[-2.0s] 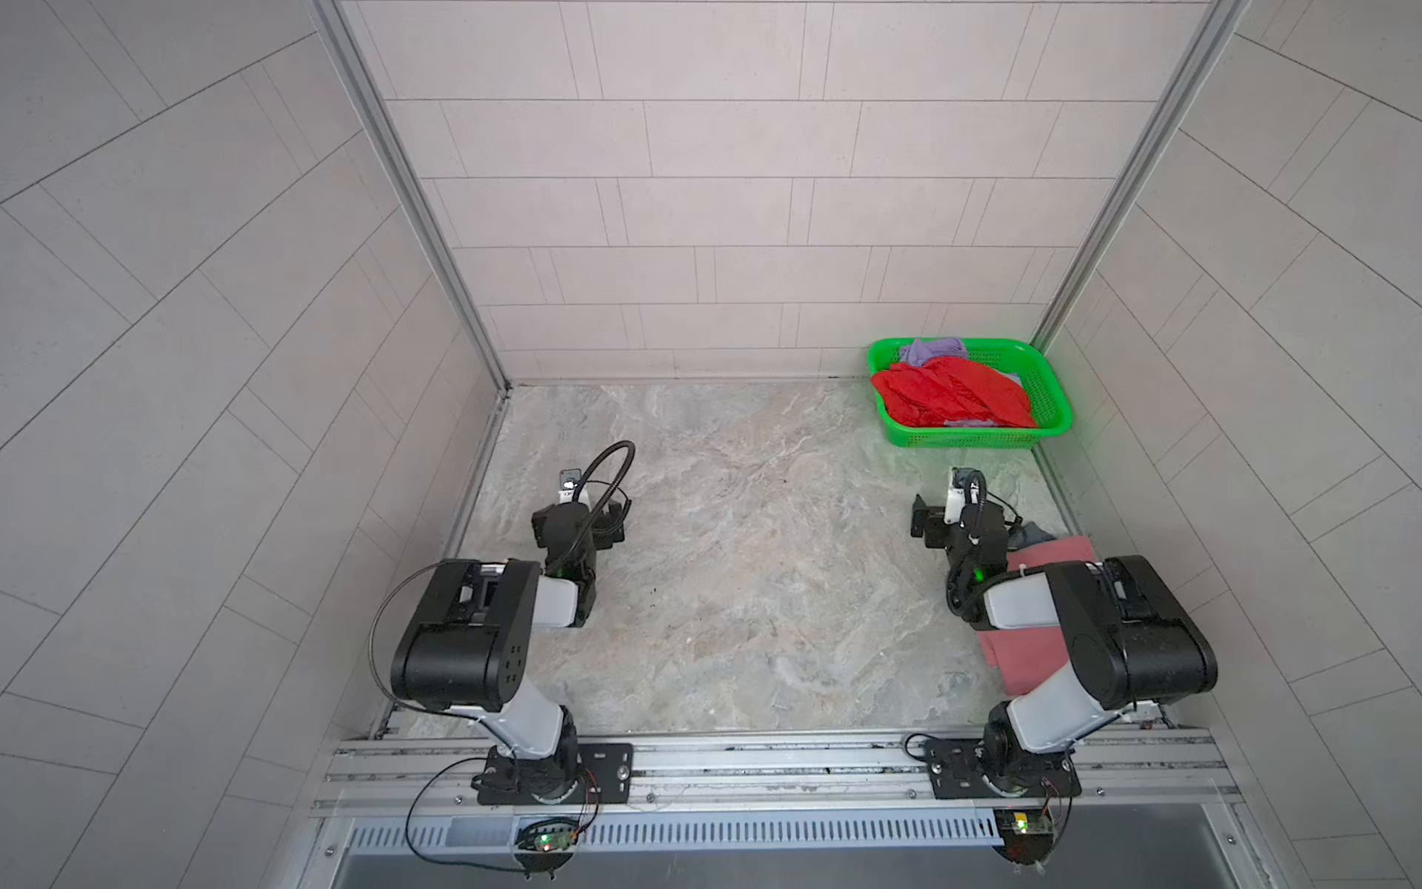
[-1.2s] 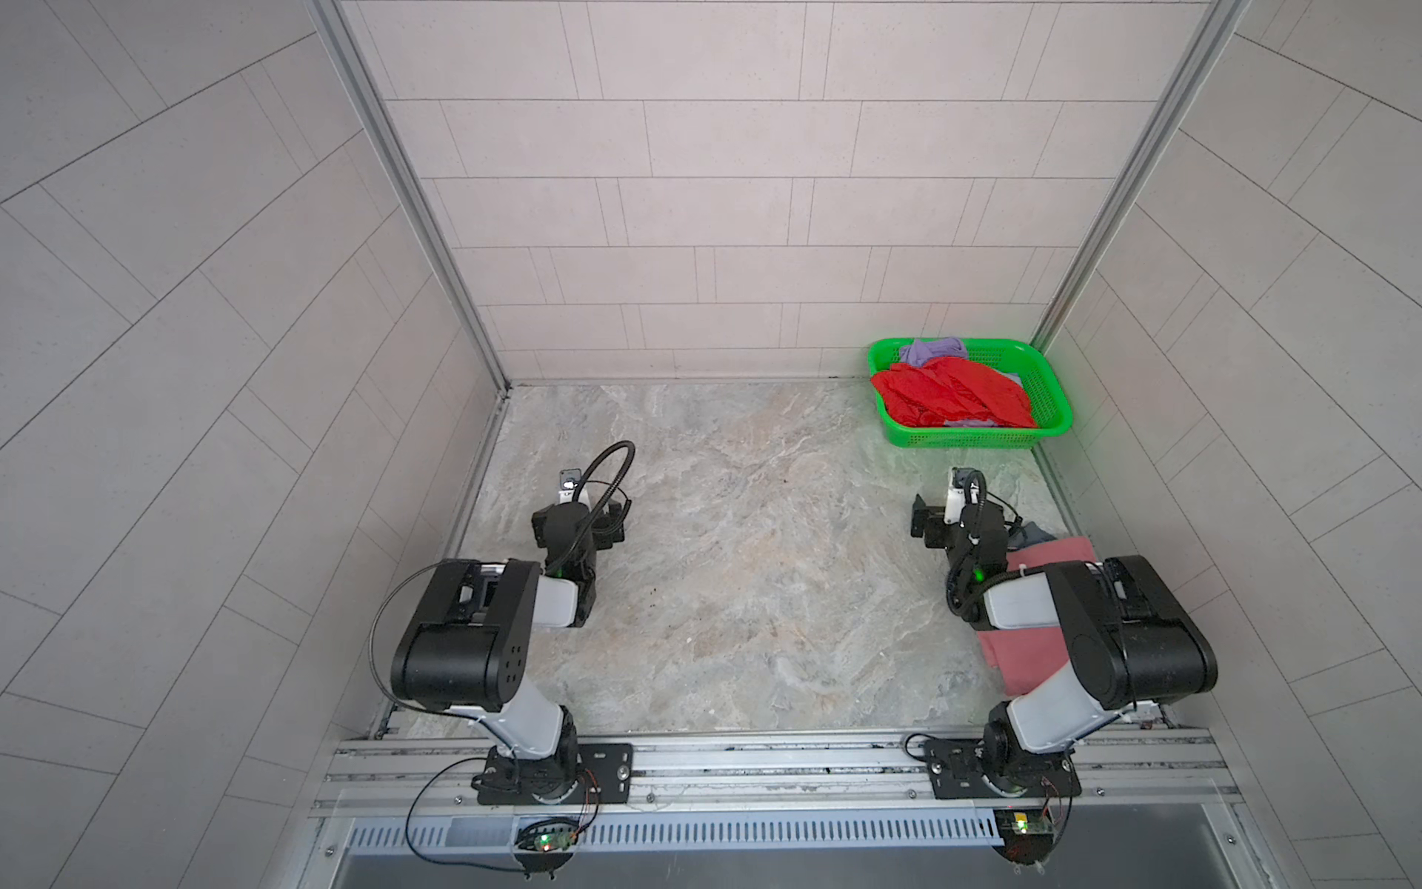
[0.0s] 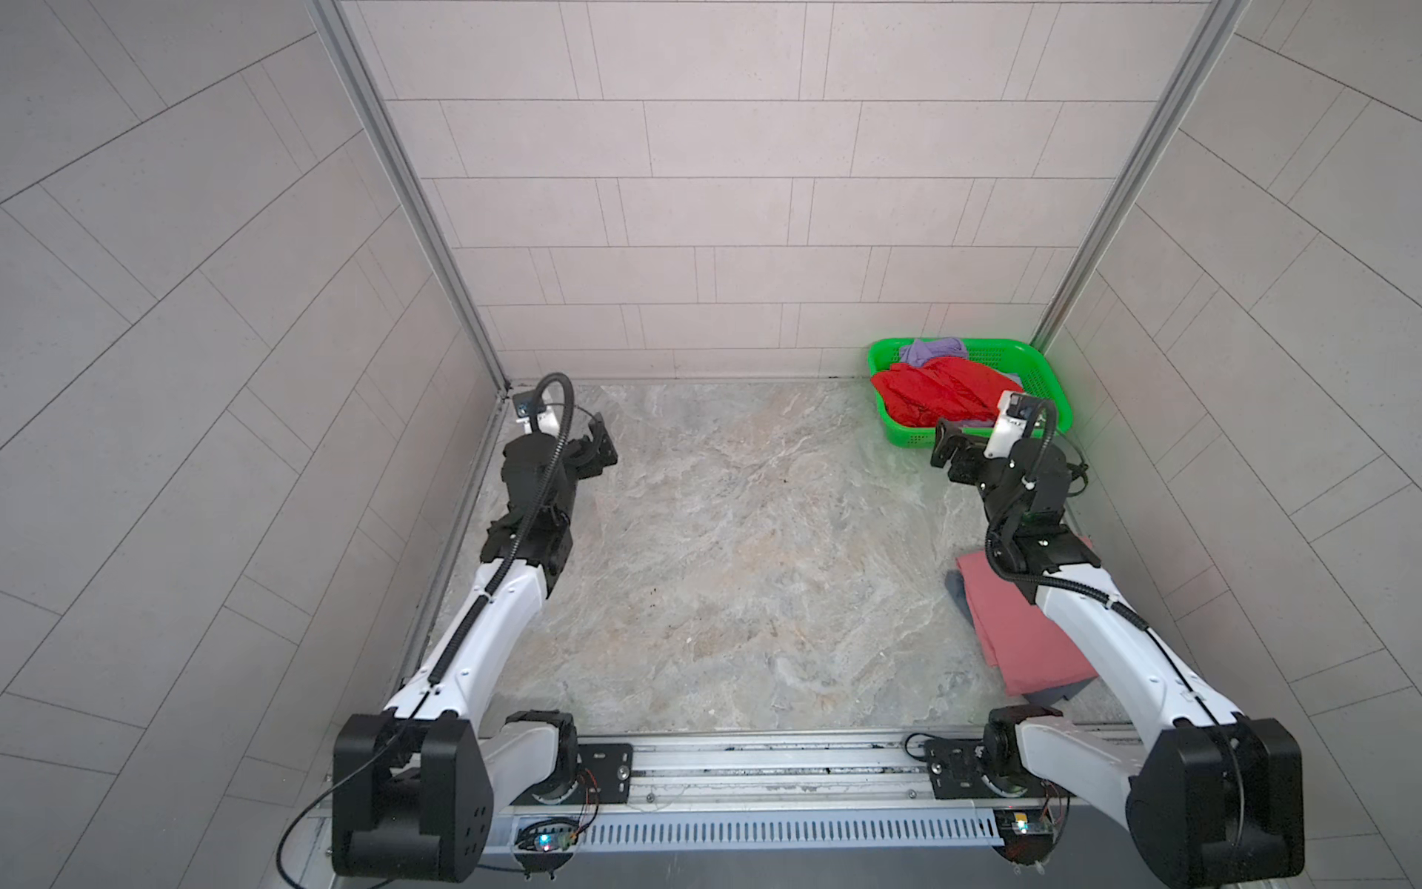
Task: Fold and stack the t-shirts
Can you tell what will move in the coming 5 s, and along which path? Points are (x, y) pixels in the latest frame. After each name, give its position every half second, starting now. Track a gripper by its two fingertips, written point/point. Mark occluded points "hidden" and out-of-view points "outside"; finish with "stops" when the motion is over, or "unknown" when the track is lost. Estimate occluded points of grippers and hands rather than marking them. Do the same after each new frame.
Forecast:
red t-shirt: (953, 393) (953, 393) (953, 393) (953, 393) (953, 393) (870, 350) (803, 364) (800, 561) stops
left gripper: (600, 413)/(591, 424) (691, 384)/(655, 389) (704, 369)/(675, 367) (742, 411)/(724, 398) (749, 400)/(731, 387) (714, 380)/(696, 361) (675, 364)/(655, 343) (656, 389)/(632, 379) (777, 500)/(773, 473) (780, 506)/(779, 482) (777, 489)/(774, 470)
right gripper: (933, 451)/(940, 422) (900, 396)/(929, 398) (913, 389)/(927, 369) (904, 404)/(915, 384) (907, 400)/(911, 393) (912, 300)/(917, 293) (903, 259)/(910, 249) (856, 431)/(865, 408) (864, 498)/(875, 473) (851, 519)/(860, 495) (839, 532)/(846, 510)

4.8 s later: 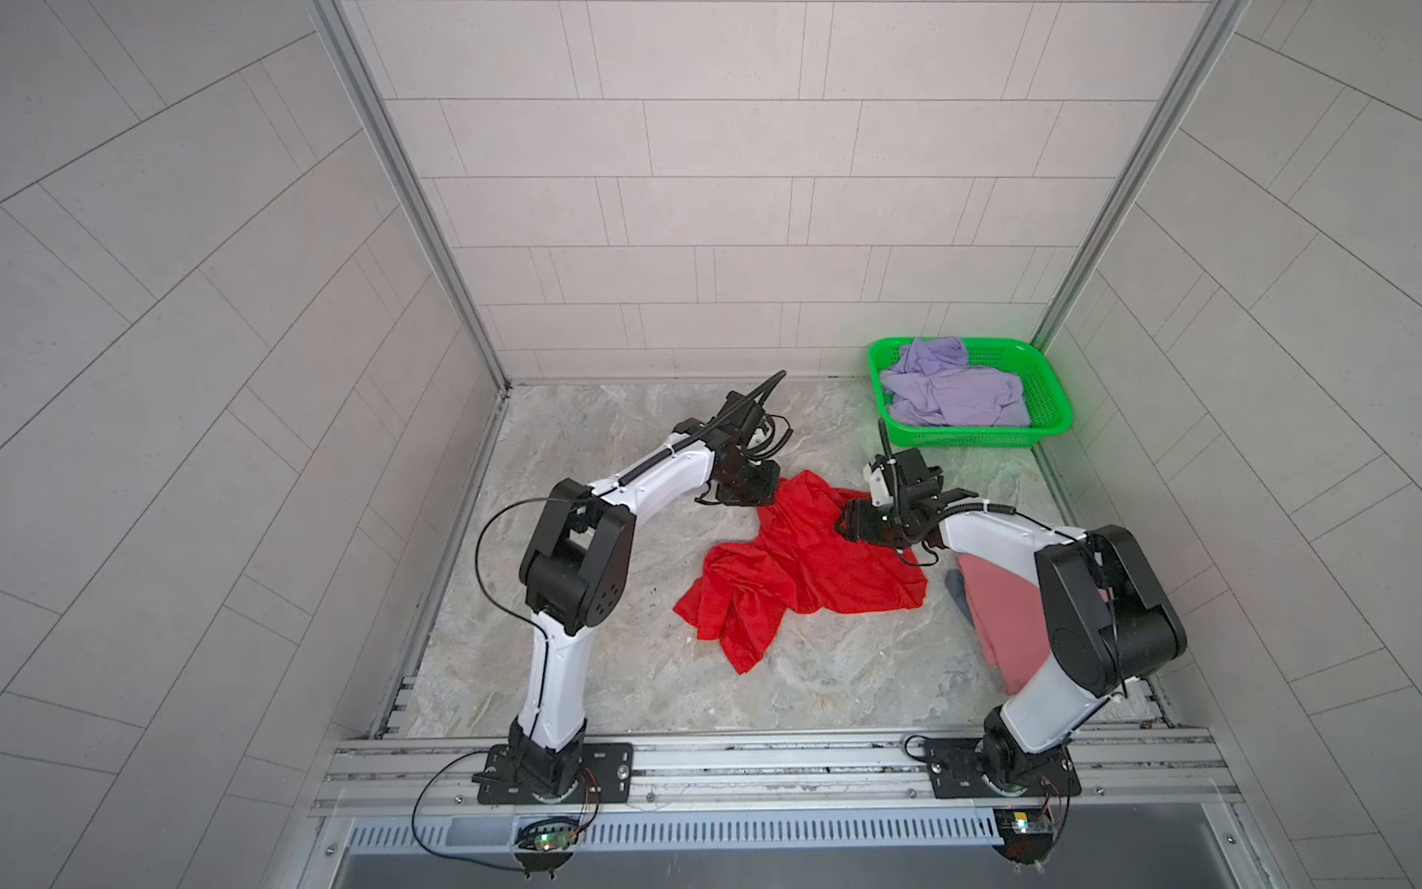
red t-shirt: (800, 562) (800, 562) (802, 560) (802, 560) (788, 548) (784, 545) (784, 545) (786, 497) (782, 402) (763, 412) (726, 403)
left gripper: (775, 498)/(775, 480) (779, 476)/(772, 455) (778, 513)/(776, 493) (769, 506)/(771, 497) (754, 444)/(753, 439) (744, 431)/(742, 426) (742, 429)/(740, 425) (692, 386)/(690, 382) (611, 300)/(609, 296) (529, 253)/(524, 247) (497, 213)/(491, 206)
right gripper: (838, 529)/(847, 507) (842, 537)/(845, 515) (848, 538)/(850, 514) (849, 533)/(855, 510) (842, 515)/(848, 495) (824, 517)/(832, 497) (825, 521)/(829, 509) (878, 489)/(880, 479) (946, 409)/(951, 400) (1019, 356)/(1023, 347) (982, 355)/(986, 347)

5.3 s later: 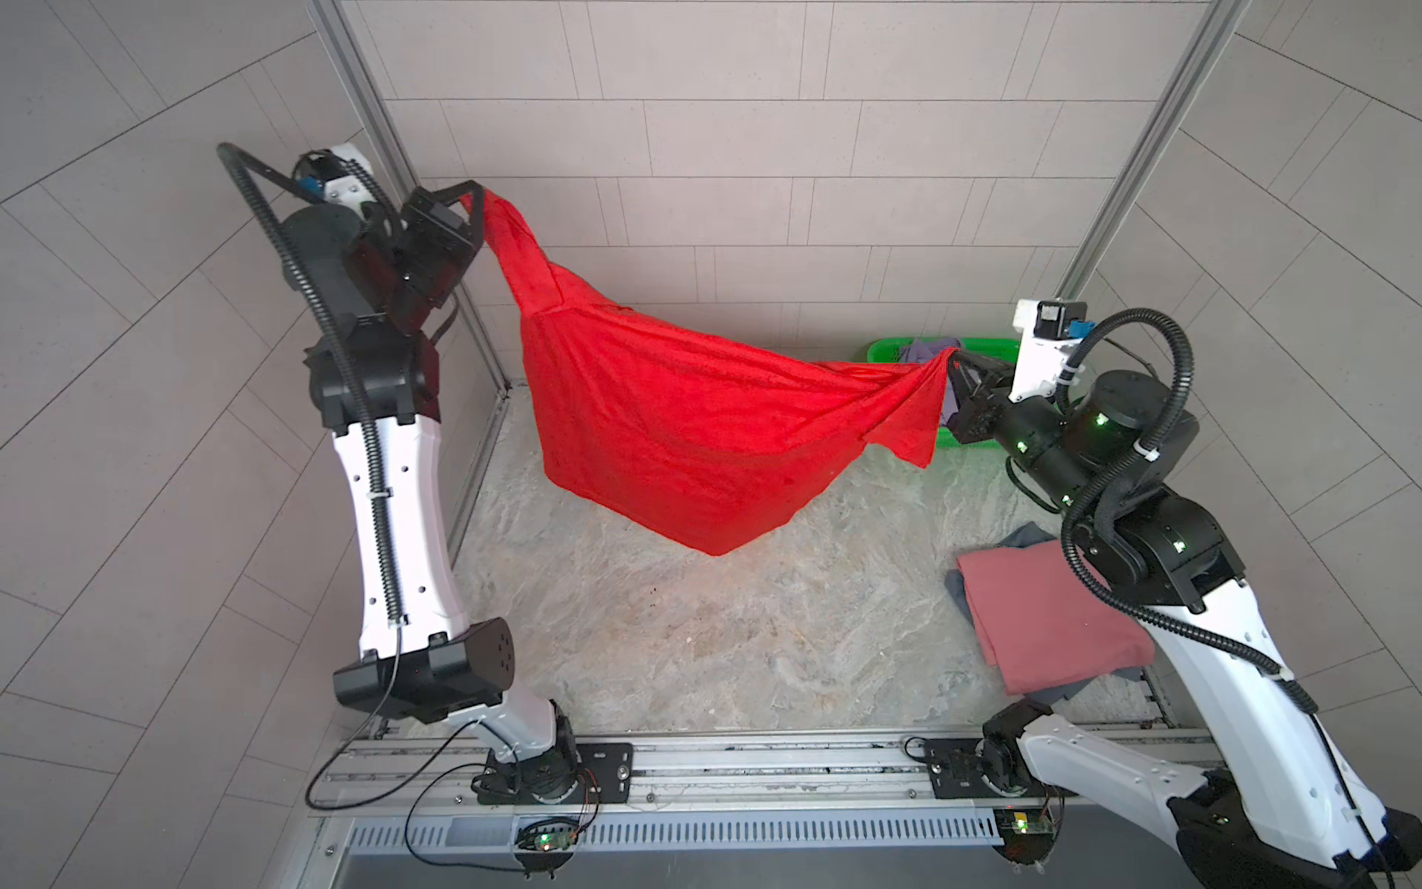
red t-shirt: (702, 396) (729, 414) (610, 390) (665, 466) (722, 509) (720, 518) (721, 516) (729, 502) (735, 491) stops
left gripper: (482, 189)/(476, 182) (564, 238)/(559, 231) (435, 183)/(429, 175) (591, 211)/(580, 201) (677, 341)/(653, 320) (675, 490)/(663, 464) (688, 520)/(678, 497) (702, 478)/(693, 458) (690, 473)/(680, 453) (654, 518)/(641, 496) (629, 540)/(633, 520)
right gripper: (949, 360)/(953, 351) (904, 395)/(908, 386) (808, 422)/(813, 413) (867, 450)/(870, 437) (861, 500)/(857, 473) (850, 511)/(851, 483) (829, 522)/(832, 498) (831, 534)/(836, 512) (835, 533)/(842, 511) (841, 537)/(848, 515) (844, 542)/(849, 520)

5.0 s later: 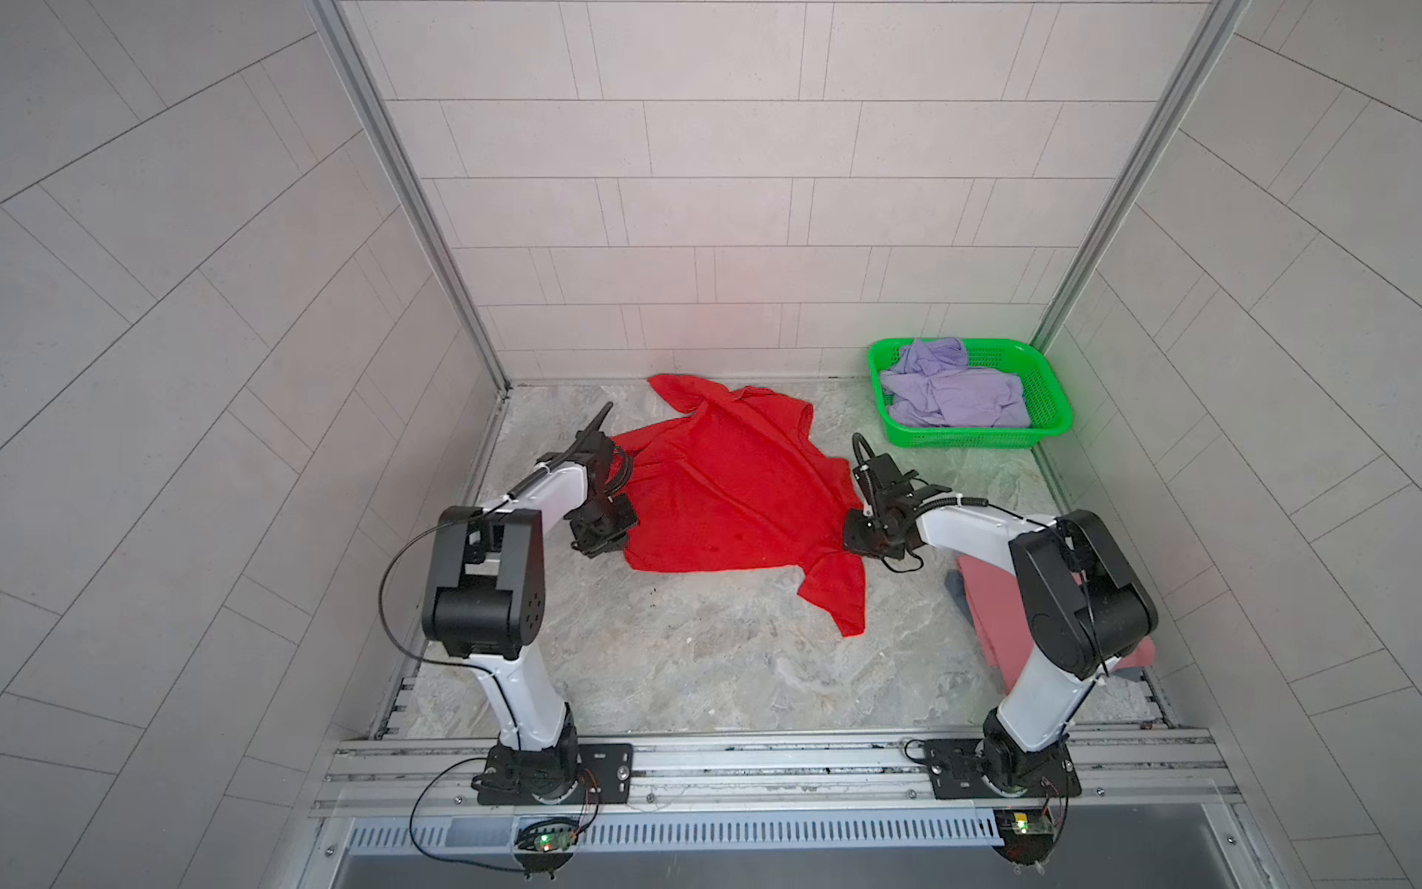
left gripper: (629, 540)/(633, 520) (700, 422)/(693, 400) (657, 471)/(645, 447) (668, 482)/(655, 459) (666, 488)/(659, 469) (664, 489)/(663, 469) (664, 490)/(664, 466) (662, 490)/(664, 465) (661, 493)/(663, 466) (662, 482)/(661, 459) (652, 463)/(650, 453)
right gripper: (844, 542)/(849, 520) (871, 533)/(878, 509) (873, 527)/(883, 502) (881, 533)/(895, 506) (887, 540)/(900, 511) (888, 540)/(899, 511) (886, 540)/(898, 510) (884, 541)/(898, 510) (885, 547)/(898, 516) (884, 545)/(898, 516) (847, 555)/(863, 528)

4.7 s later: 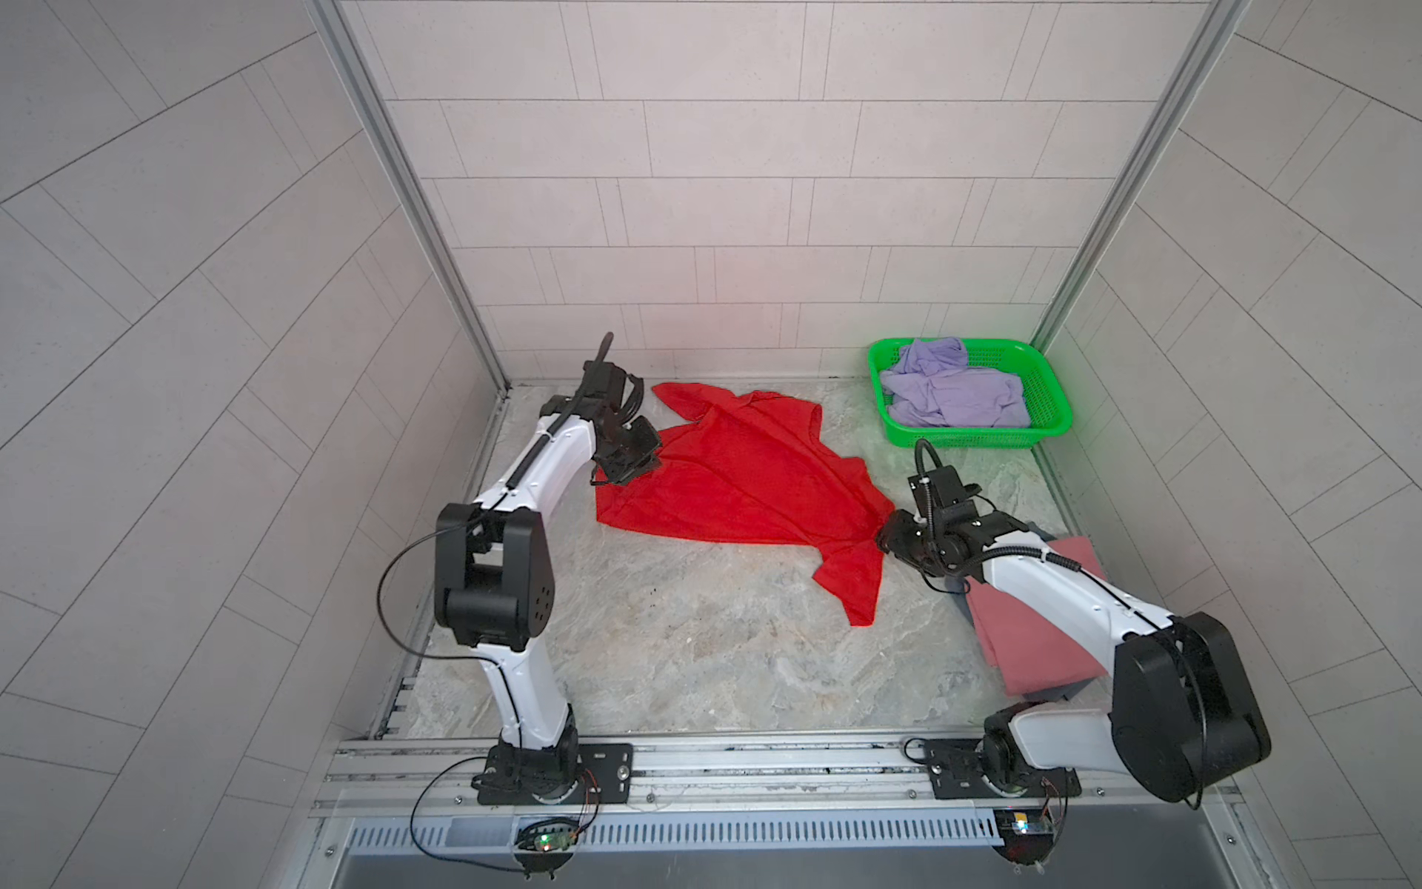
red t-shirt: (751, 485) (751, 485) (749, 485) (749, 485) (755, 485) (782, 446) (817, 421) (752, 451) (734, 329) (758, 395) (775, 490)
left gripper: (658, 462)/(655, 447) (648, 464)/(646, 458) (647, 465)/(644, 460) (645, 465)/(643, 460) (628, 471)/(625, 467) (563, 411)/(559, 404) (452, 298)/(444, 290) (498, 278)/(493, 269) (496, 255)/(489, 247) (530, 402)/(511, 385) (615, 522)/(588, 495)
right gripper: (878, 540)/(895, 513) (826, 564)/(842, 537) (803, 576)/(810, 553) (805, 581)/(808, 570) (890, 559)/(895, 548) (996, 401)/(1003, 393) (1216, 225)/(1226, 217) (1031, 200)/(1039, 192) (1015, 202)/(1023, 195) (996, 383)/(1013, 372) (935, 513)/(959, 496)

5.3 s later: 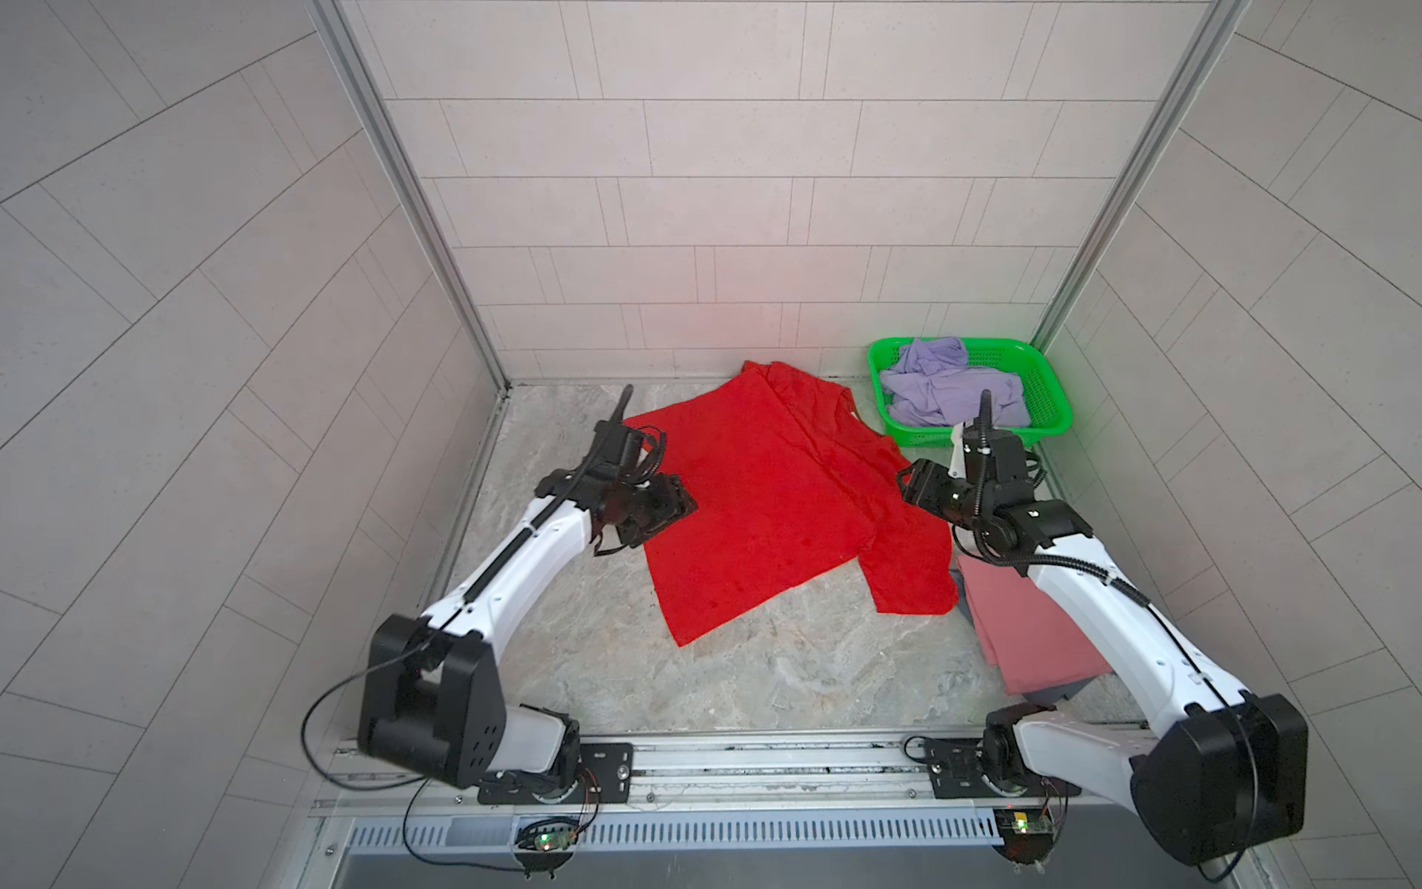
red t-shirt: (775, 491) (768, 490) (750, 493) (703, 516) (696, 522) (701, 527) (708, 534) stops
left gripper: (696, 507)/(673, 480) (692, 517)/(674, 496) (662, 524)/(644, 508) (625, 512)/(606, 491) (643, 505)/(626, 481) (635, 525)/(617, 504) (627, 508)/(609, 488) (627, 455)/(611, 433) (622, 448)/(606, 427) (615, 471)/(598, 453) (611, 456)/(591, 436)
right gripper: (898, 480)/(920, 460) (871, 510)/(890, 489) (840, 552)/(857, 529) (803, 548)/(818, 525) (795, 507)/(808, 484) (804, 547)/(815, 524) (818, 539)/(829, 518) (803, 467)/(816, 446) (803, 455)/(816, 434) (813, 485)/(824, 460) (813, 458)/(822, 433)

